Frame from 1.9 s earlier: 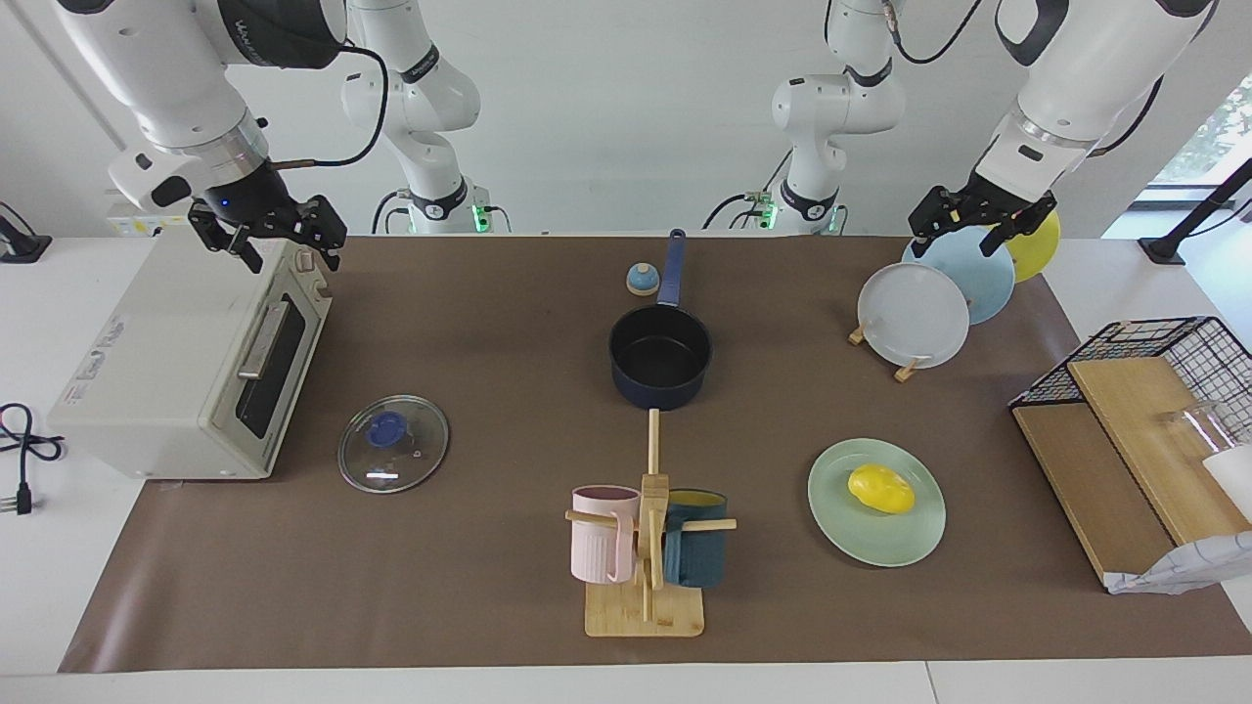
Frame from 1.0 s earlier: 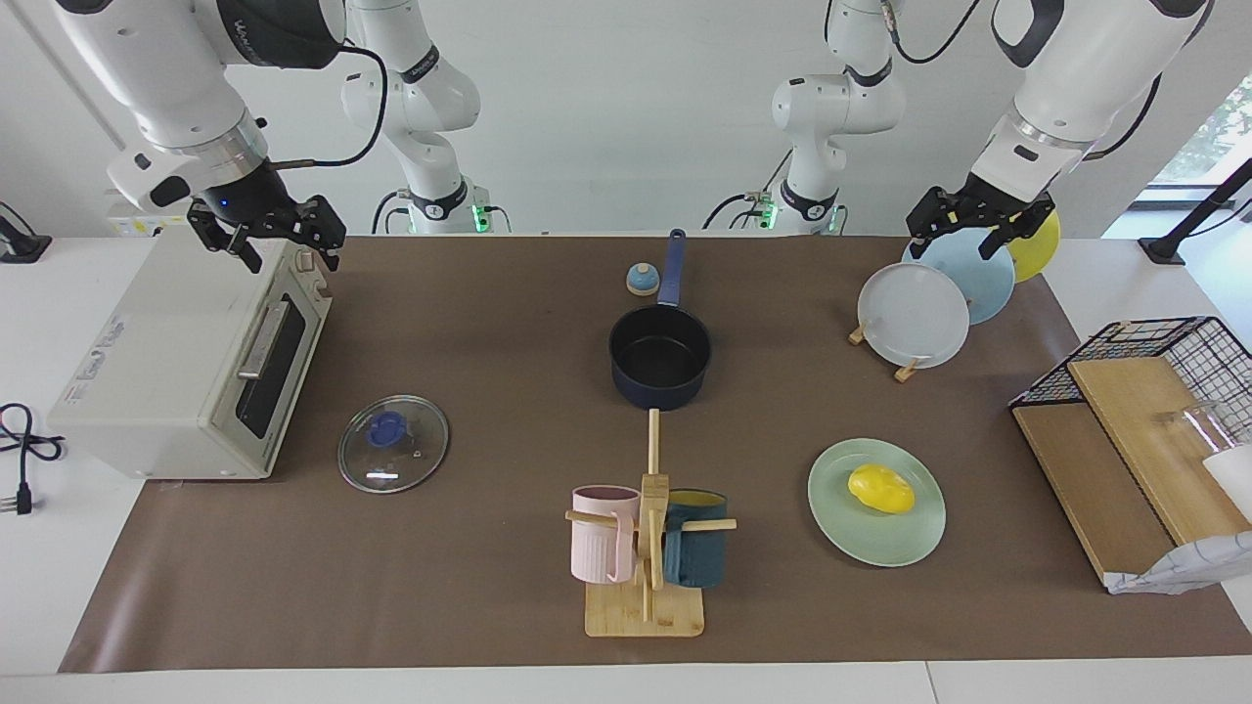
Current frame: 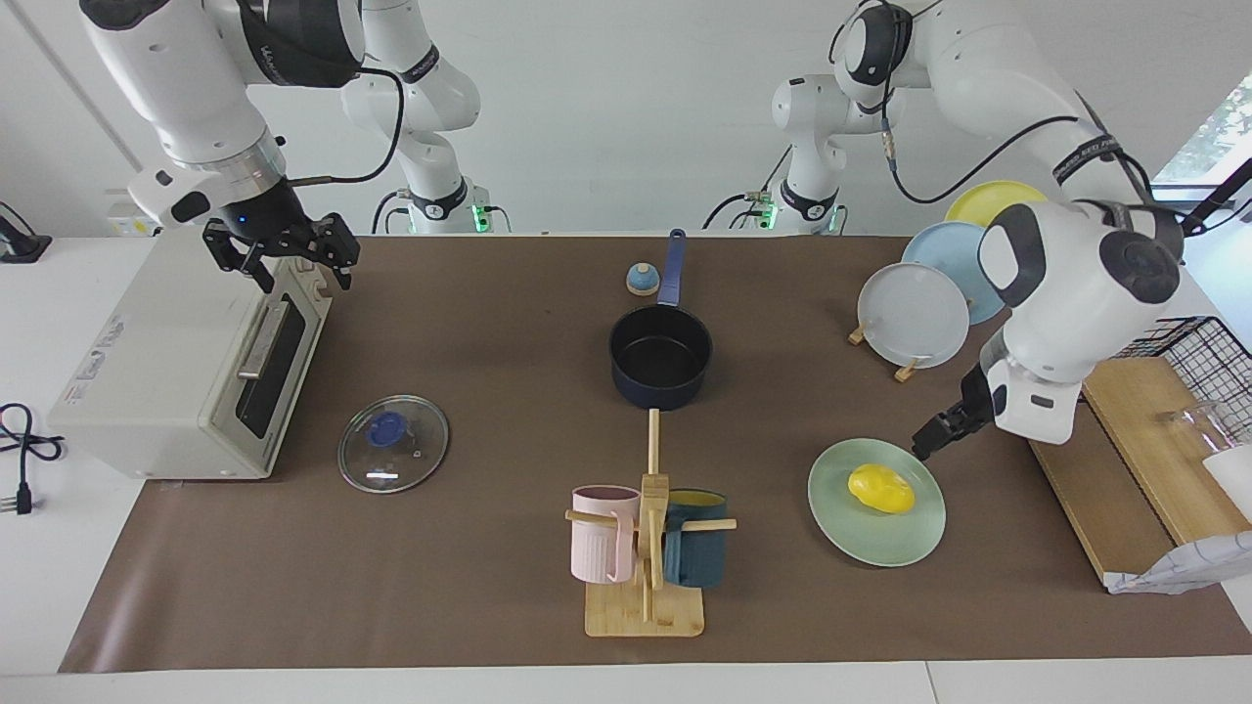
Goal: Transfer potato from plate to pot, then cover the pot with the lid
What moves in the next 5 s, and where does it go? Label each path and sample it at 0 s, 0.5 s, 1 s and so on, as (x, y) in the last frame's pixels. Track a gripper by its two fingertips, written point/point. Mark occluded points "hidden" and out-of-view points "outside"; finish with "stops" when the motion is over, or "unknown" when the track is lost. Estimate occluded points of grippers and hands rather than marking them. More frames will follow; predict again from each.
yellow potato: (880, 489) (880, 489) (880, 489) (879, 489) (873, 492) (871, 493) (878, 455) (718, 355) (676, 343) stops
robot's left gripper: (926, 450)/(973, 424) (908, 539)/(926, 491) (901, 528)/(916, 479) (886, 524)/(899, 476) (880, 515)/(889, 484) (879, 512)/(890, 481) (846, 432)/(869, 407) (684, 362)/(719, 349) (658, 351)/(691, 343) (654, 350)/(686, 344) (646, 350)/(679, 345)
robot's right gripper: (272, 288)/(344, 285) (306, 349)/(373, 344) (331, 409)/(394, 395) (354, 418)/(413, 402) (356, 444)/(414, 428) (355, 444)/(412, 429) (358, 443)/(413, 428) (362, 443)/(410, 430) (366, 443)/(408, 431) (368, 441)/(407, 430) (366, 432)/(406, 421)

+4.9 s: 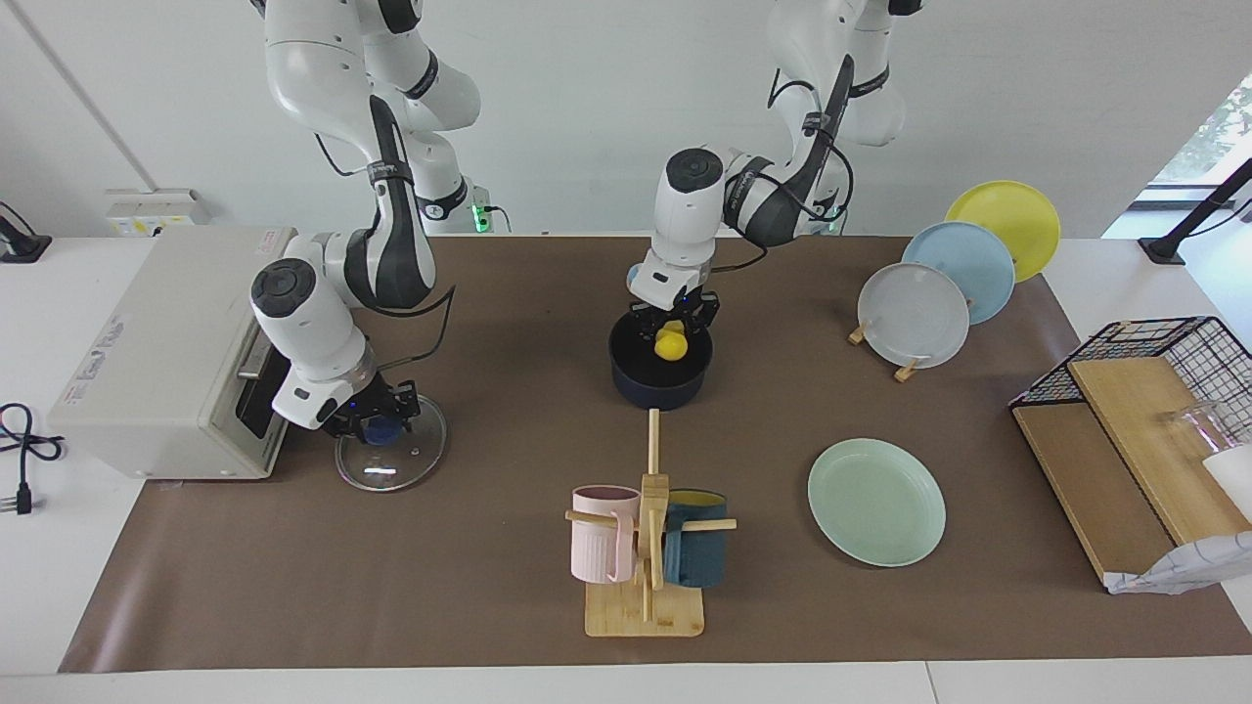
glass lid with blue knob: (389, 442) (404, 420) (419, 411) (449, 396) (545, 354) (609, 327) (658, 327) (663, 335) stops
robot's left gripper: (648, 348)/(680, 343) (641, 353)/(673, 350) (633, 349)/(682, 343) (696, 327)/(753, 321) (893, 302)/(958, 298) (917, 289)/(982, 286) (910, 258)/(977, 257) (907, 260)/(974, 259) (908, 263)/(975, 262) stops
robot's right gripper: (366, 435)/(406, 424) (384, 414)/(426, 402) (391, 406)/(433, 394) (418, 398)/(460, 386) (535, 340)/(577, 336) (611, 311)/(652, 310) (640, 318)/(679, 318) (645, 326)/(684, 325) stops

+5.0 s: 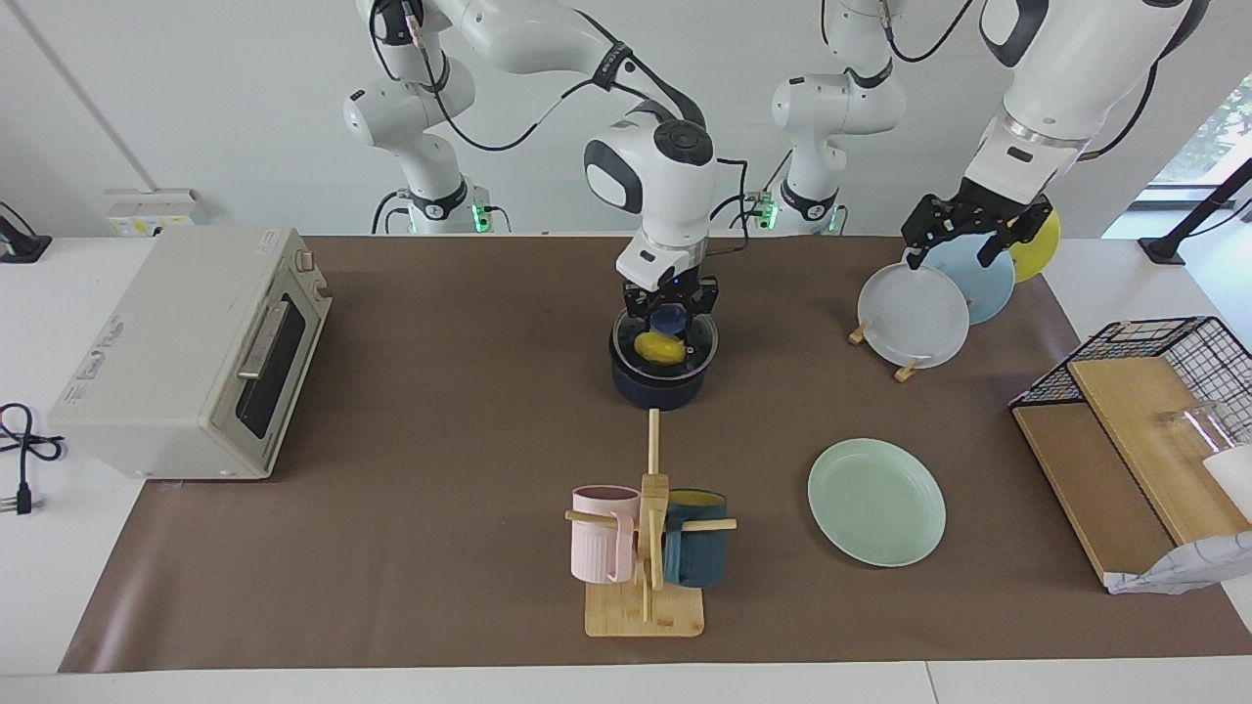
robot's right gripper: (649, 330)/(686, 328) (650, 331)/(687, 329) (650, 333)/(687, 330) (647, 335)/(684, 332) (646, 337)/(683, 334) (646, 337)/(683, 334) (640, 338)/(683, 335) (634, 338)/(687, 334) (578, 342)/(638, 336) (437, 302)/(506, 298) (306, 271)/(379, 258)

